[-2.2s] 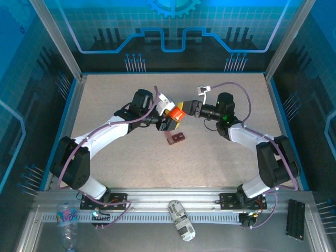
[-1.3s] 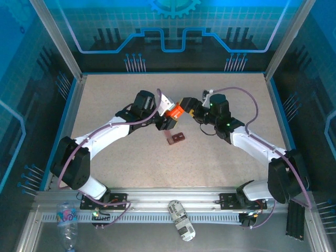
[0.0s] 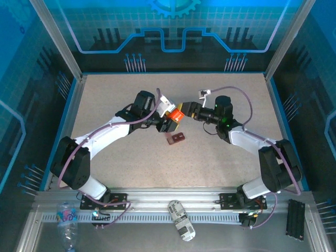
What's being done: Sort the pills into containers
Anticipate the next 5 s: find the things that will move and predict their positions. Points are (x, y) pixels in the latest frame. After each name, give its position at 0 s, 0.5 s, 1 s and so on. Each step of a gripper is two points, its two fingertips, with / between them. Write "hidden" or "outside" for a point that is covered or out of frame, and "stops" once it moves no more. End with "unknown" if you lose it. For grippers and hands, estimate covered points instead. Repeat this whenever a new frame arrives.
robot's right gripper: (178, 106)/(184, 109) (181, 103)/(190, 110) (179, 101)/(187, 107) (178, 100)/(182, 104) (177, 104)/(182, 104) (184, 101)/(191, 106) (177, 102)/(185, 107) (176, 104)/(181, 107) (179, 104)/(181, 103) (186, 101)/(190, 104) (188, 100)/(195, 108)

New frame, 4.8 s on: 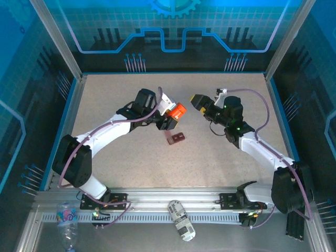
robot's left gripper: (172, 116)/(177, 122) (174, 117)/(179, 124) (175, 117)/(180, 124) (177, 116)/(181, 122) (180, 118)/(183, 123) (177, 118)/(180, 123) (176, 119)/(180, 125) (177, 119)/(181, 126) (178, 119)/(182, 125) (177, 119)/(181, 125) (176, 117)/(180, 123)
robot's right gripper: (191, 98)/(198, 105) (181, 106)/(190, 113) (181, 104)/(185, 109) (181, 103)/(184, 103) (184, 104)/(186, 102) (188, 101)/(194, 101) (186, 104)/(194, 110) (182, 105)/(188, 110) (184, 106)/(187, 106) (185, 105)/(189, 104) (182, 103)/(189, 107)

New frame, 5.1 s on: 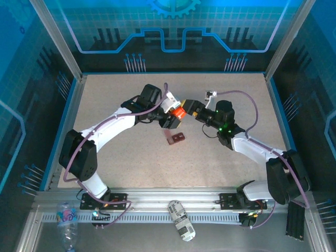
orange pill bottle: (176, 114) (177, 115) (177, 117) (176, 116) (171, 115) (168, 116) (166, 120) (162, 130) (163, 138) (163, 144) (163, 145)
orange bottle cap: (184, 109) (185, 110) (191, 107) (196, 107) (203, 127) (206, 137) stops
robot's left gripper: (176, 117)/(180, 123) (177, 117)/(181, 124) (180, 118)/(184, 125) (176, 121)/(180, 126) (168, 119)/(173, 125) (167, 119)/(172, 125) (164, 124)/(170, 129) (159, 134)/(165, 139) (160, 142)/(166, 147) (160, 148)/(165, 153) (159, 145)/(165, 151)
robot's right gripper: (182, 102)/(189, 107) (181, 103)/(185, 106) (185, 107)/(187, 105) (193, 103)/(198, 103) (204, 126)/(212, 126) (203, 134)/(215, 135) (197, 123)/(210, 123) (184, 131)/(194, 131) (180, 133)/(190, 132) stops

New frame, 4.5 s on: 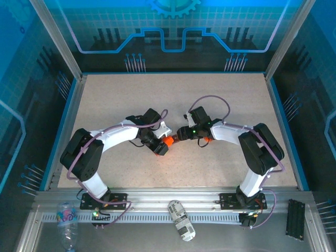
robot's left gripper: (159, 148)/(165, 153) (159, 145)/(165, 150) (157, 144)/(163, 150) (157, 146)/(163, 151) (157, 145)/(163, 151) stops

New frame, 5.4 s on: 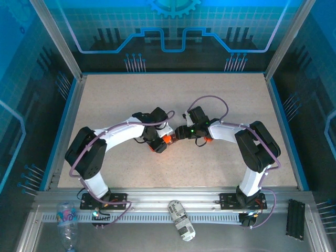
orange pill bottle: (160, 143) (164, 132) (170, 114) (174, 107) (174, 108) (174, 111) (173, 115) (174, 117) (174, 121) (174, 123) (173, 124)
orange bottle cap: (208, 138) (208, 138) (208, 138) (208, 138) (208, 138) (203, 121) (197, 107) (192, 101) (186, 107) (179, 114) (178, 116)
robot's left gripper: (155, 143)/(161, 149) (159, 134)/(166, 140) (169, 110)/(176, 117) (174, 105)/(180, 113) (174, 106)/(181, 113) (174, 109)/(180, 117) (173, 113)/(179, 121) (175, 115)/(179, 124) (174, 119)/(178, 127) stops
robot's right gripper: (177, 135)/(187, 133) (180, 124)/(191, 124) (200, 127)/(213, 127) (202, 134)/(214, 134) (203, 136)/(211, 136) (200, 118)/(206, 118) (194, 96)/(200, 96) (189, 99)/(195, 98) (185, 106)/(190, 104) (177, 113)/(182, 111) (176, 114)/(181, 112)

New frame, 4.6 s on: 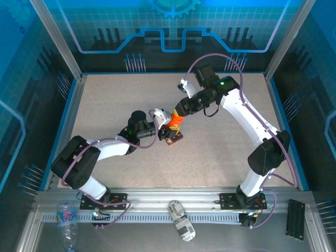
robot's left gripper: (175, 119)/(179, 127) (175, 120)/(179, 128) (174, 121)/(178, 130) (172, 124)/(176, 132) (170, 124)/(175, 132) (174, 118)/(178, 127) (177, 119)/(179, 128) (178, 123)/(178, 132) (178, 123)/(178, 131) (178, 124)/(178, 131) (172, 124)/(176, 132)
robot's right gripper: (177, 113)/(182, 111) (176, 114)/(181, 112) (176, 116)/(180, 114) (173, 118)/(178, 118) (172, 117)/(177, 117) (179, 105)/(189, 107) (184, 110)/(192, 104) (179, 114)/(185, 107) (178, 115)/(183, 108) (179, 115)/(182, 111) (175, 116)/(180, 116)

